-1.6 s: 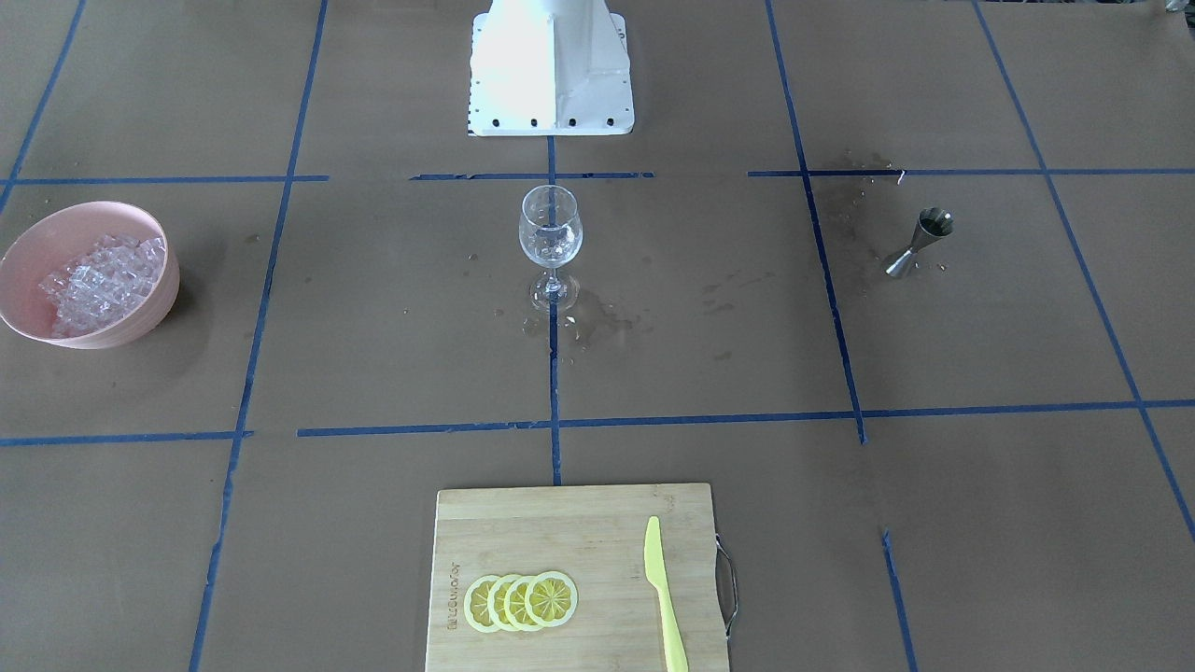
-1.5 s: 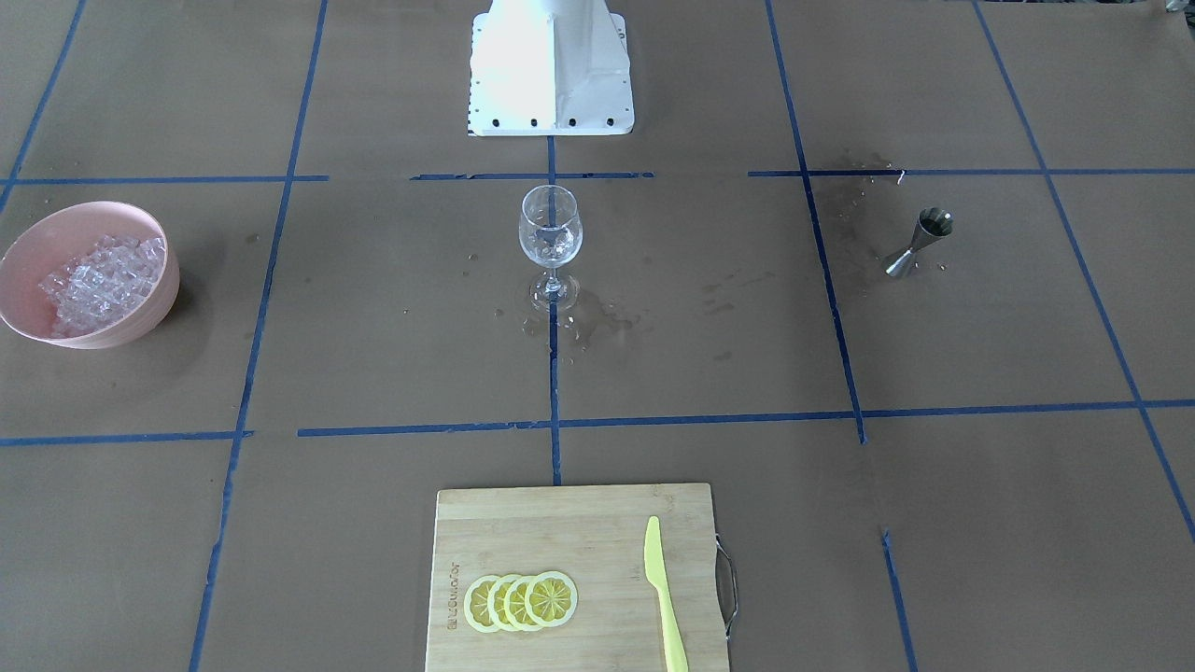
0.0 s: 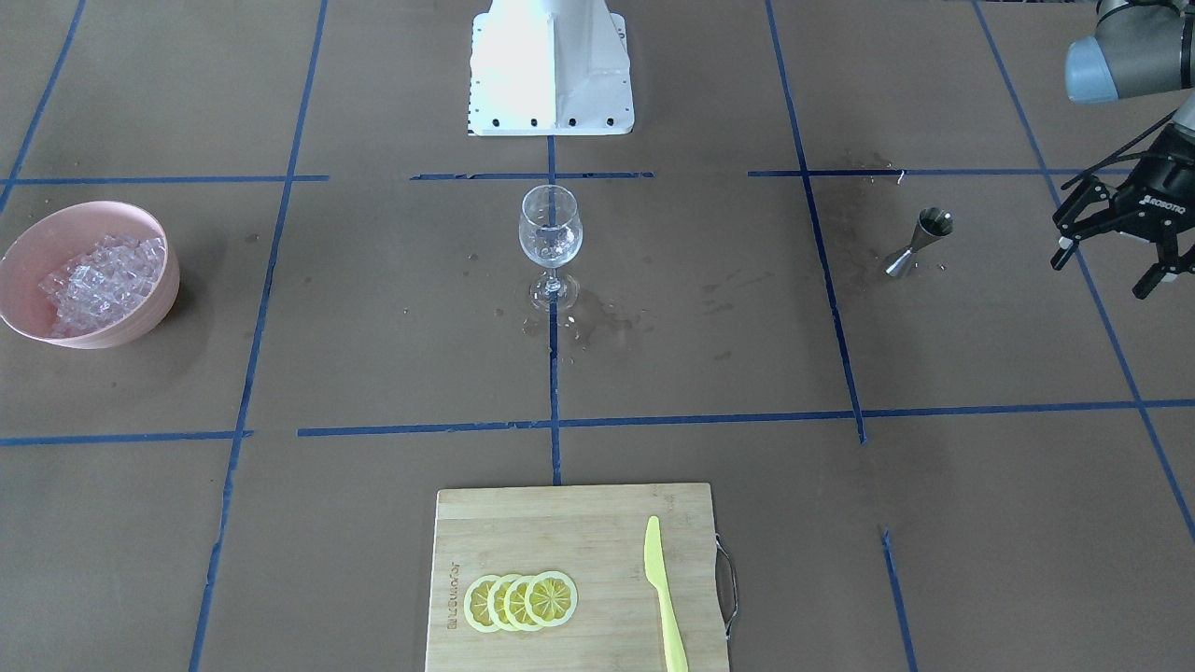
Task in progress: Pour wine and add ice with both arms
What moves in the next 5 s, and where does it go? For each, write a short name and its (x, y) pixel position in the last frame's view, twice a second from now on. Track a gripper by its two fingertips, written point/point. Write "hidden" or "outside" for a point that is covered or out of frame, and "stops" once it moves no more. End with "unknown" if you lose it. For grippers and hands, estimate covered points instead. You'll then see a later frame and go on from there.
robot's left gripper: (1134, 294)/(1057, 267) (1062, 262)/(996, 232) (1009, 244)/(948, 213) (973, 225)/(917, 195) (971, 223)/(915, 198) (964, 228)/(906, 210) (965, 230)/(905, 217) (963, 233)/(902, 224) (960, 239)/(897, 234) (948, 252)/(890, 248) (933, 258)/(895, 255)

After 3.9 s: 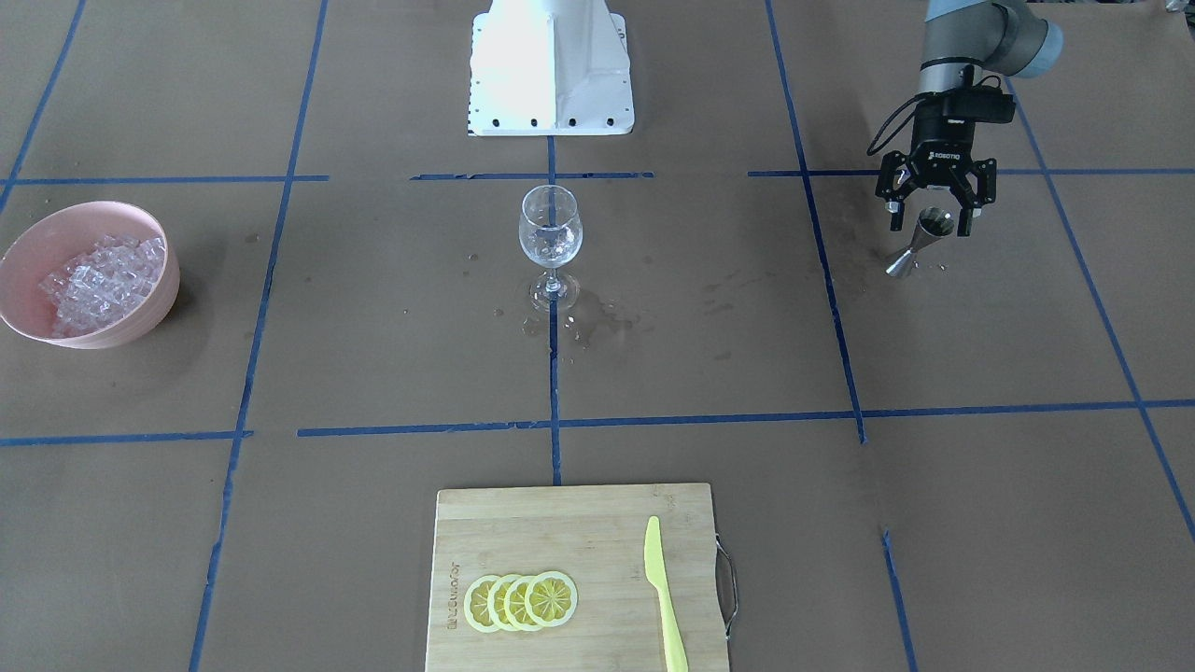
steel jigger: (919, 243) (919, 243) (919, 243) (912, 240) (889, 232) (866, 224) (831, 219) (763, 220) (696, 221) (644, 223) (629, 226)
robot's left gripper: (960, 238)/(898, 232) (949, 250)/(891, 247) (934, 258)/(895, 255) (921, 259)/(902, 258) (927, 258)/(913, 257) (899, 241)/(884, 239) (828, 240)/(812, 235) (734, 237)/(719, 232) (667, 240)/(652, 235) (640, 248)/(627, 242) (629, 245)/(617, 238)

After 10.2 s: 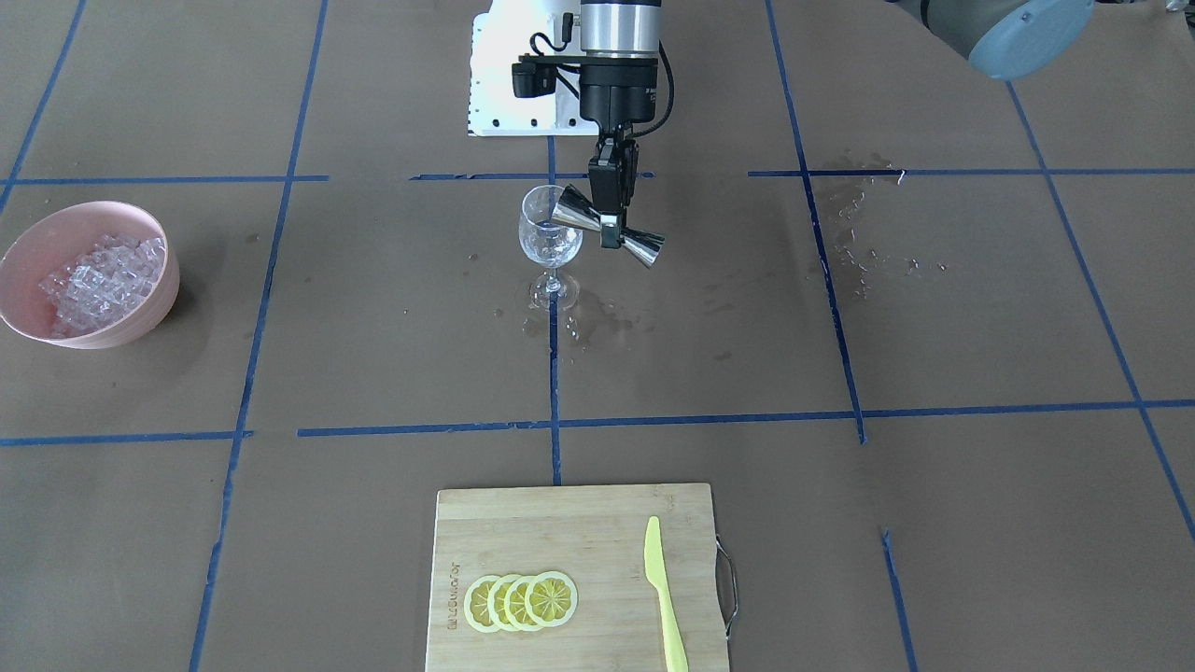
steel jigger: (609, 226) (649, 235) (690, 245) (730, 254) (796, 248) (862, 242) (907, 237) (901, 237) stops
robot's left gripper: (612, 244)/(616, 240) (629, 248)/(627, 244) (658, 263)/(649, 258) (744, 274)/(730, 270) (904, 282)/(887, 278) (954, 276)/(938, 273) (899, 258)/(886, 254) (895, 258)/(881, 254) (893, 257)/(879, 253) (898, 257)/(873, 250) (909, 247)/(868, 235)
robot's right gripper: outside outside (18, 289)/outside (37, 285)/outside stops

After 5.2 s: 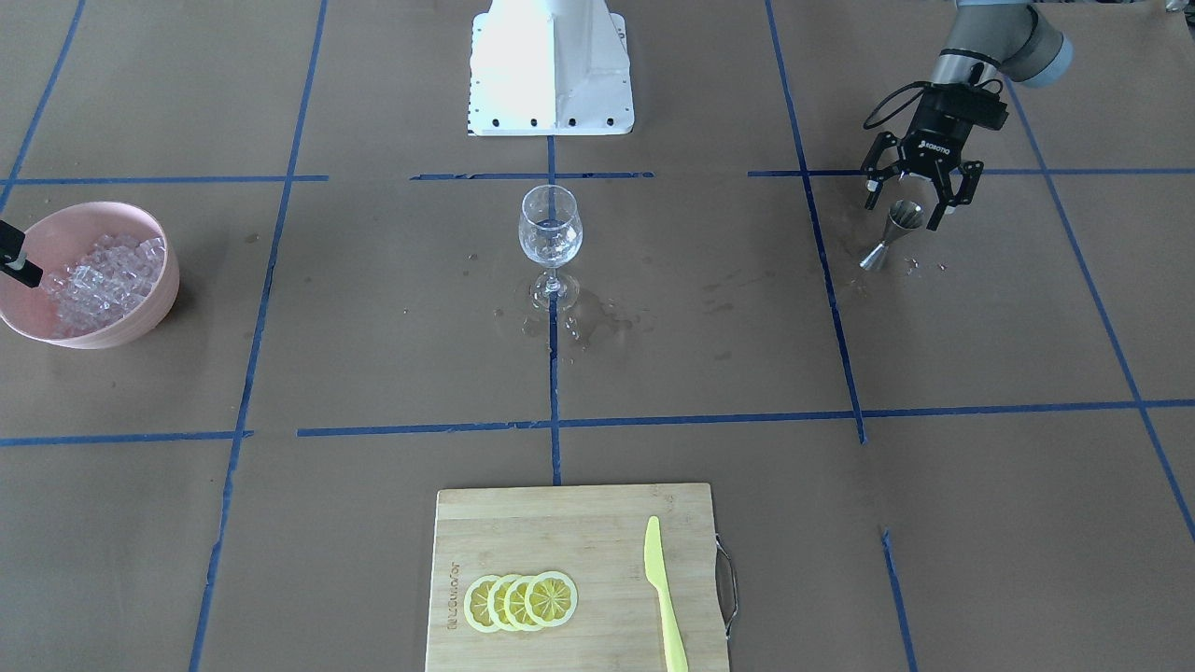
clear ice cube: (97, 282) (97, 282) (97, 282) (97, 282) (97, 282) (97, 282) (97, 282) (108, 272) (130, 252) (263, 219) (436, 190)
robot's left gripper: (926, 231)/(870, 212) (965, 203)/(907, 183) (1047, 215)/(985, 192) (1129, 267)/(1056, 244) (1167, 276)/(1090, 255) stops
robot's right gripper: (38, 282)/outside (38, 281)/outside (40, 282)/outside (81, 261)/(10, 264) (109, 267)/(44, 264) (110, 282)/(52, 278) (103, 286)/(67, 284) (90, 278)/(75, 277) (68, 251)/(53, 253) (254, 226)/(241, 227) (480, 191)/(466, 191)

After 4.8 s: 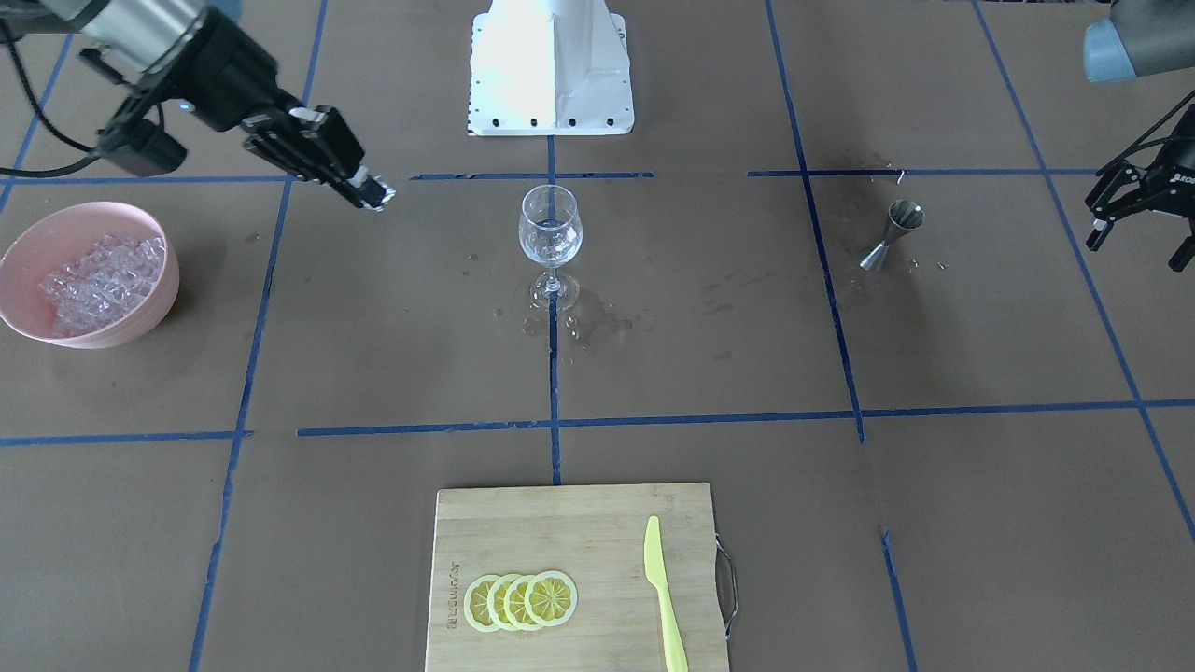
clear ice cube: (381, 196) (499, 184) (544, 198) (547, 227) (549, 244) stops
robot's left gripper: (1172, 269)/(1095, 250) (1170, 269)/(1094, 251) (1168, 269)/(1093, 250) (1169, 268)/(1094, 250) (1169, 268)/(1095, 250) (1175, 273)/(1100, 255) outside/(1149, 279) outside outside outside outside
robot's right gripper: (379, 204)/(367, 205) (537, 182)/(523, 183) (550, 183)/(536, 183) (555, 184)/(539, 184) (544, 192)/(507, 191) (372, 239)/(313, 235) (132, 281)/(67, 281) outside outside outside outside

